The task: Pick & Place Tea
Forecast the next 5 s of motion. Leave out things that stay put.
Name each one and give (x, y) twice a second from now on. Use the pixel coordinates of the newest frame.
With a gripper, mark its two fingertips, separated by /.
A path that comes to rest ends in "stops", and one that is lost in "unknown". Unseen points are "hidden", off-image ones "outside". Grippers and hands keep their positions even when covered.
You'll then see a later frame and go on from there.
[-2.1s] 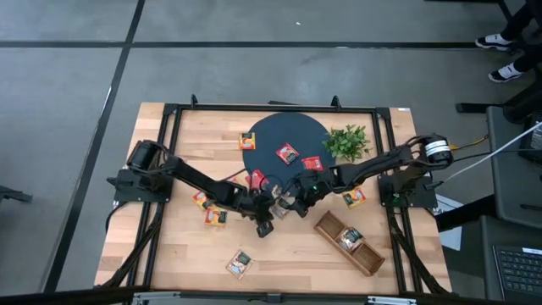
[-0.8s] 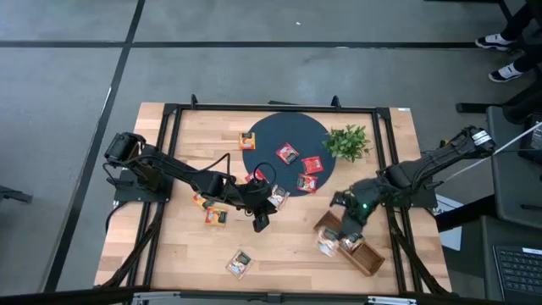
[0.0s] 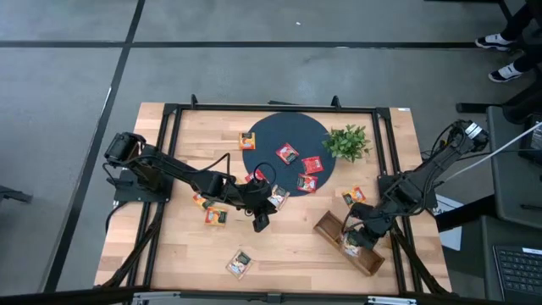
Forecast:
robot's left gripper: (276, 208)/(277, 211) (276, 208)/(277, 211) (276, 208)/(277, 211) (276, 208)/(277, 211) (276, 208)/(277, 211) (276, 208)/(277, 211) (276, 208)/(277, 211) (276, 208)/(277, 211) (276, 208)/(277, 211) (268, 213)/(269, 216) (270, 200)/(271, 202)
robot's right gripper: (361, 246)/(361, 246) (360, 238)/(360, 238) (362, 236)/(362, 236) (361, 236)/(365, 233) (365, 244)/(368, 242) (363, 250)/(364, 249) (360, 249)/(361, 248) (356, 243)/(356, 243) (349, 246)/(350, 246) (329, 241)/(330, 240) (306, 214)/(309, 210)

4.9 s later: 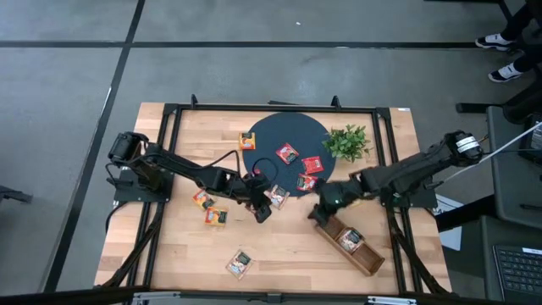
beige tea packet: (276, 197) (278, 197) (279, 196) (279, 196) (279, 196) (280, 197) (280, 193) (303, 210) (329, 231) (346, 240) (351, 241)
robot's left gripper: (270, 201)/(271, 203) (270, 200)/(270, 200) (270, 199)/(270, 199) (269, 199)/(269, 199) (271, 199)/(271, 200) (269, 205)/(269, 205) (260, 199)/(260, 199) (256, 195)/(257, 196) stops
robot's right gripper: (308, 218)/(311, 215) (296, 195)/(299, 191) (290, 196)/(294, 193) (287, 193)/(291, 190) (287, 192)/(289, 192) (288, 194)/(288, 193) (286, 190)/(286, 190) (297, 199)/(297, 199) (336, 224)/(336, 224) (365, 237)/(365, 237) (359, 232)/(359, 231)

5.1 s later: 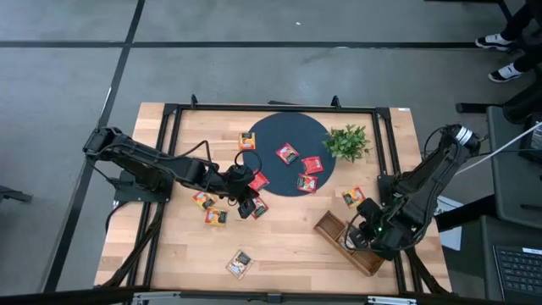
beige tea packet: (240, 263) (240, 263) (240, 263) (240, 263) (240, 263) (243, 260) (246, 257) (253, 248) (261, 235) (263, 231) (265, 230)
robot's left gripper: (258, 195)/(258, 195) (258, 195)/(258, 195) (258, 196)/(258, 196) (252, 218)/(252, 218) (229, 254)/(229, 254) (232, 267)/(232, 267) (232, 266)/(232, 266) (247, 245)/(247, 245) (252, 236)/(252, 236) (254, 235)/(254, 235) (257, 234)/(257, 234)
robot's right gripper: (358, 232)/(358, 232) (358, 233)/(359, 232) (357, 238)/(358, 237) (334, 241)/(335, 239) (317, 238)/(318, 237) (298, 243)/(301, 239) (288, 242)/(291, 239) (284, 236)/(287, 233) (282, 228)/(286, 226) (276, 229)/(279, 226) (272, 224)/(276, 223)

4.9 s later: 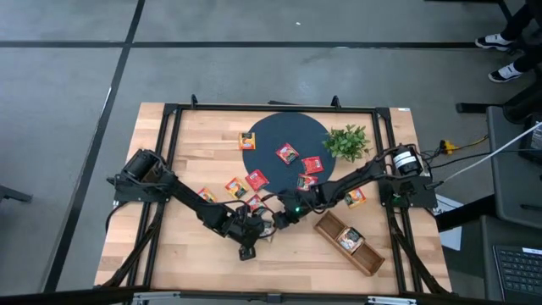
beige tea packet: (265, 230) (266, 230) (269, 229) (271, 229) (274, 228) (302, 236) (330, 241) (350, 239) (355, 232) (353, 231) (350, 233)
robot's left gripper: (256, 234)/(256, 234) (259, 234)/(259, 234) (259, 234)/(259, 234) (256, 236)/(256, 236) (250, 231)/(250, 232) (255, 225)/(255, 225) (260, 220)/(261, 220) stops
robot's right gripper: (274, 227)/(277, 225) (272, 223)/(275, 222) (274, 224)/(274, 224) (274, 224)/(274, 224) (279, 221)/(279, 221) (306, 229)/(306, 228) (339, 234)/(339, 234) (359, 234)/(359, 234) (363, 229)/(363, 229) stops

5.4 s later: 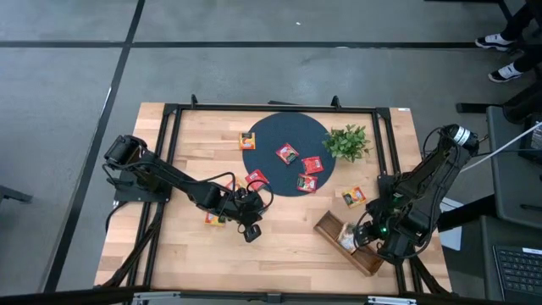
robot's left gripper: (262, 218)/(262, 218) (262, 218)/(262, 218) (261, 214)/(261, 214) (251, 202)/(251, 202) (245, 203)/(245, 203) (247, 207)/(247, 207) (247, 210)/(247, 210) stops
robot's right gripper: (362, 231)/(365, 230) (360, 232)/(366, 230) (335, 230)/(340, 227) (311, 218)/(314, 215) (301, 206)/(304, 203) (280, 212)/(284, 211) (272, 215)/(276, 215) (272, 208)/(276, 207) (270, 206)/(275, 206) stops

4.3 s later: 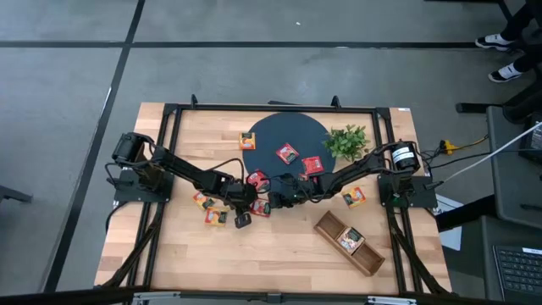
red tea packet: (261, 208) (261, 208) (261, 209) (262, 215) (275, 222) (308, 232) (347, 243) (373, 251) (375, 252) (372, 253) (371, 255)
robot's left gripper: (250, 211)/(250, 211) (251, 211)/(251, 211) (250, 210)/(250, 210) (240, 206)/(240, 207) stops
robot's right gripper: (269, 204)/(273, 204) (269, 204)/(272, 204) (270, 204)/(271, 204) (268, 209)/(268, 209) (276, 215)/(276, 215) (313, 220)/(313, 220) (358, 237)/(358, 237) (371, 243)/(371, 243) stops

